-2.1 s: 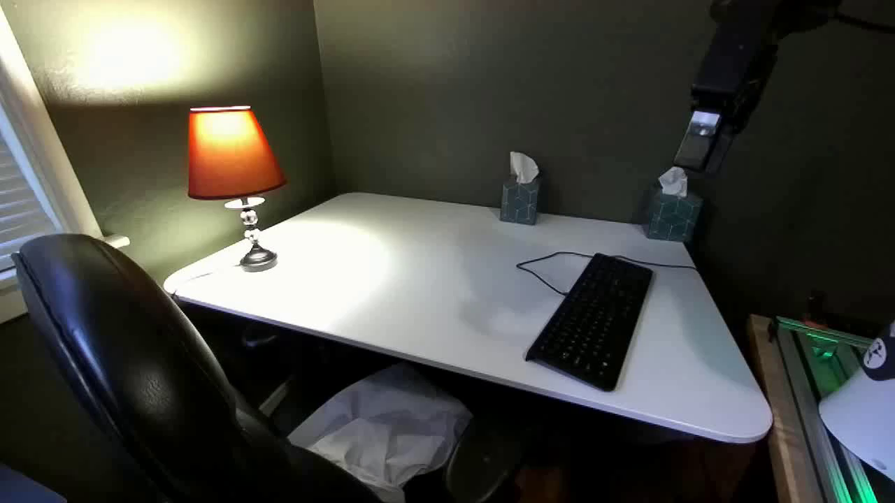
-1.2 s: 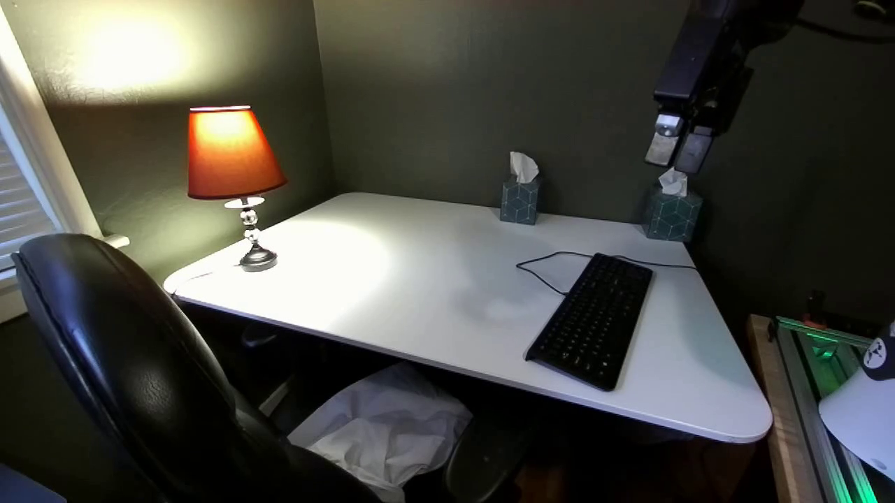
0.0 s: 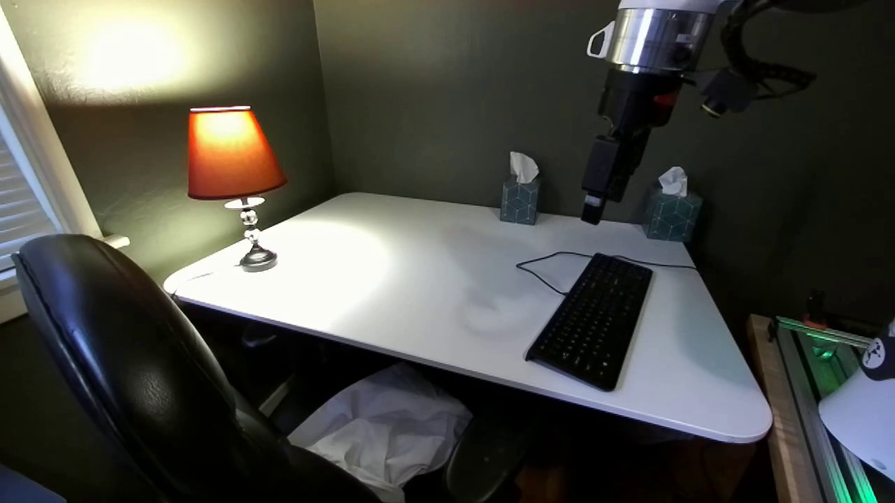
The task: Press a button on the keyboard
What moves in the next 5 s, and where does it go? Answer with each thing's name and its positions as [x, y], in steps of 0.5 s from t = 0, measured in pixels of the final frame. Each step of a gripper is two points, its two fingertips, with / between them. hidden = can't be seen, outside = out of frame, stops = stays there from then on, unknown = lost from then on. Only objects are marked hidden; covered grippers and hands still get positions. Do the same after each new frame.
gripper: [612, 200]/[591, 221] [611, 200]/[591, 220] [612, 234]/[599, 257] [602, 270]/[597, 291] [588, 303]/[588, 309] [586, 319]/[586, 319] [580, 317]/[580, 317] [583, 322]/[583, 322] [584, 328]/[584, 328] [584, 332]/[583, 333] [582, 336]/[582, 336]

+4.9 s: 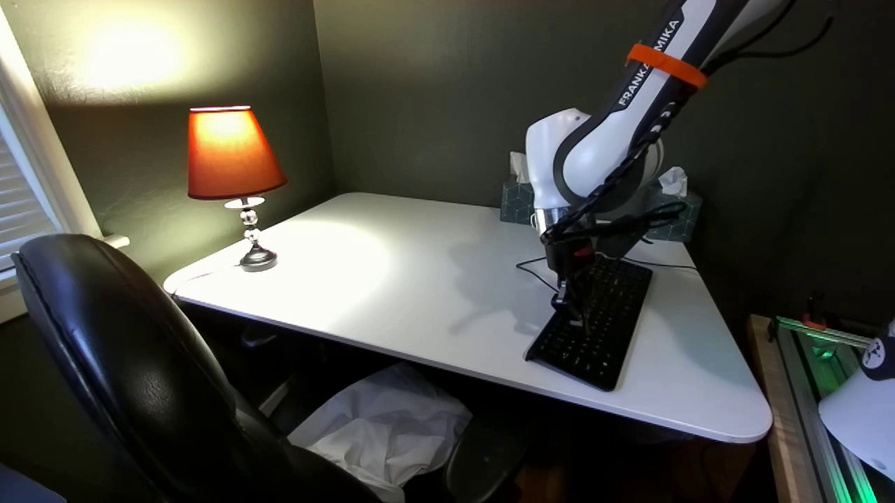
gripper: [582, 336]/[582, 336] [581, 338]/[581, 338] [578, 339]/[578, 340] [579, 341]/[578, 342] [577, 342]/[577, 342] [577, 342]/[576, 343] [577, 342]/[576, 343] [574, 338]/[574, 338] [576, 324]/[569, 333] [585, 305]/[567, 326] [591, 297]/[570, 320]

